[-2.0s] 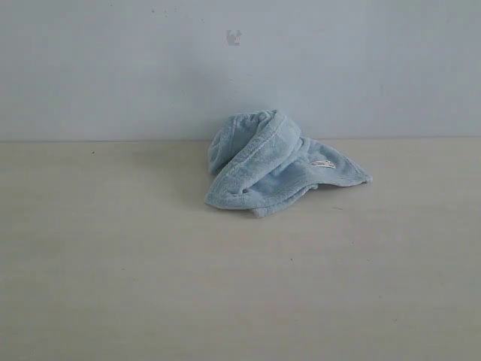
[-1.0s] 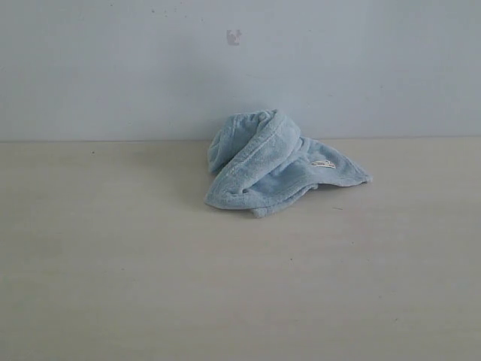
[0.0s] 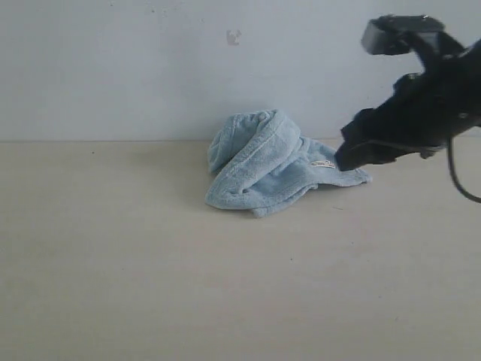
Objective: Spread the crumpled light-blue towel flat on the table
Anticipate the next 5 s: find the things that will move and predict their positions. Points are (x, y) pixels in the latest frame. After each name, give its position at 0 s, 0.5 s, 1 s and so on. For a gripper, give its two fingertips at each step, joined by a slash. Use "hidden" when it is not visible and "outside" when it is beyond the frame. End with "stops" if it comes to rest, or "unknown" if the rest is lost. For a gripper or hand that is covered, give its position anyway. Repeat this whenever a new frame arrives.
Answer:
light-blue towel: (275, 165) (275, 165) (275, 165) (275, 165) (276, 166) (283, 166) (338, 197) (351, 210) (350, 211) (350, 212) (350, 215)
robot's right gripper: (335, 163)/(371, 155) (241, 200)/(263, 177) (230, 208)/(249, 184) (233, 205)/(240, 197) (237, 199)/(238, 199) (291, 149)/(292, 148) outside outside outside (479, 202)/outside (460, 220)/(462, 220)

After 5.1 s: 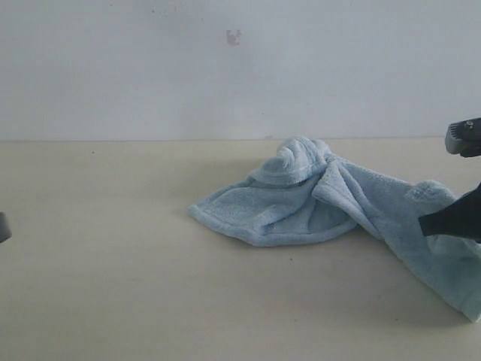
light-blue towel: (350, 215) (350, 215) (350, 215) (350, 216) (350, 216) (330, 217) (309, 218) (264, 241) (261, 286) (271, 299) (271, 299)
robot's left gripper: outside (107, 141)/(138, 139) (207, 122)/(231, 129) (250, 145)/(272, 156) (267, 148)/(290, 162) (279, 167)/(281, 168) (237, 153)/(238, 155) (113, 191)/(115, 192) (87, 291)/(89, 292) (70, 268)/(110, 273) (86, 270)/(124, 280)
robot's right gripper: (458, 225)/(460, 224) (456, 219)/(457, 219) (448, 227)/(450, 227) (439, 228)/(440, 227) (432, 239)/(434, 238) (431, 238)/(433, 238) (433, 242)/(435, 242) (465, 202)/(467, 202) (455, 268)/(474, 263) (431, 280)/(474, 267) (377, 340)/(400, 297)

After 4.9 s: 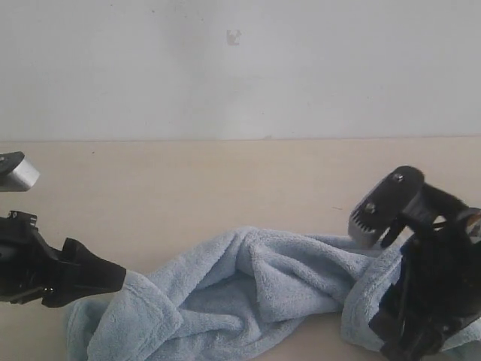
light-blue towel: (271, 299) (271, 299) (271, 300) (275, 296) (278, 293) (278, 293) (278, 293) (278, 293) (277, 293) (275, 293) (262, 287)
robot's left gripper: (84, 270)/(122, 279) (84, 268)/(123, 278) (83, 267)/(122, 276) (95, 272)/(134, 285) (118, 287)/(146, 336) (119, 294)/(147, 342) (162, 271)/(180, 329) (167, 291)/(174, 337) (170, 260)/(177, 287) (160, 252)/(166, 269) (45, 218)/(47, 222)
robot's right gripper: (376, 328)/(402, 290) (363, 354)/(382, 310) (371, 342)/(374, 336) (373, 269)/(374, 268) (406, 232)/(407, 230) (406, 231)/(407, 230) (404, 230)/(406, 229) (404, 230)/(405, 229) (404, 230)/(405, 229) (404, 231)/(405, 230) (432, 209)/(433, 207)

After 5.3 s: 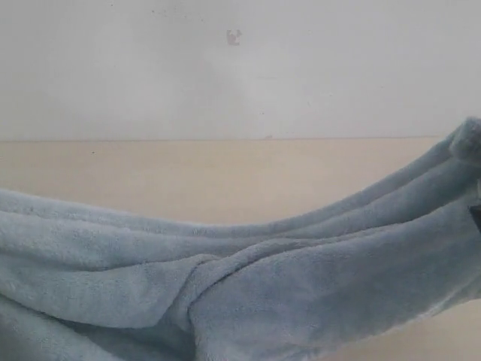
light-blue towel: (252, 282) (242, 276) (240, 283) (242, 297) (244, 305) (243, 289) (240, 269) (240, 260) (240, 263) (245, 288) (247, 286)

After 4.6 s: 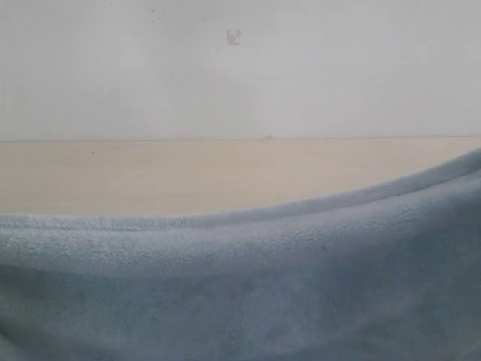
light-blue towel: (247, 293) (246, 282) (244, 269) (246, 269) (246, 269) (246, 269) (246, 269) (246, 269) (244, 269) (237, 270) (232, 270)
robot's left gripper: outside outside (9, 158)/(12, 159) outside/(31, 141) outside outside outside/(38, 312) (14, 335)/outside (7, 329)/(36, 354) outside outside
robot's right gripper: outside outside (441, 158)/(443, 157) (411, 127)/(430, 123) (463, 130)/(463, 130) outside outside stops

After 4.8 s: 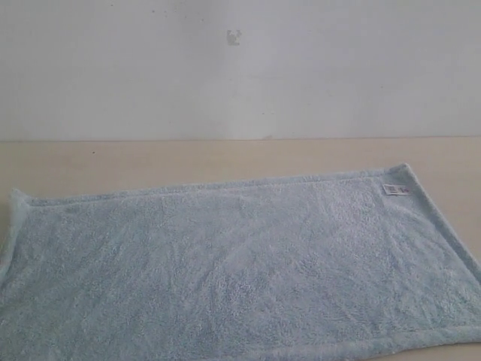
light-blue towel: (233, 270) (230, 271) (228, 272) (228, 272) (228, 272) (228, 272) (228, 272) (230, 272) (235, 271) (245, 271) (247, 271)
robot's left gripper: outside outside outside outside/(2, 186) outside/(49, 208) (7, 212)/(55, 213) (8, 215)/(54, 214) (7, 214)/(53, 213) (12, 211)/(57, 210) (28, 201)/(71, 198) (45, 194)/(79, 191)
robot's right gripper: outside outside outside outside (476, 212)/(476, 212) (388, 150)/(389, 150) (393, 176)/(393, 176) (398, 186)/(399, 186) (424, 190)/(424, 190) (461, 195)/(461, 195) (429, 158)/(429, 158)

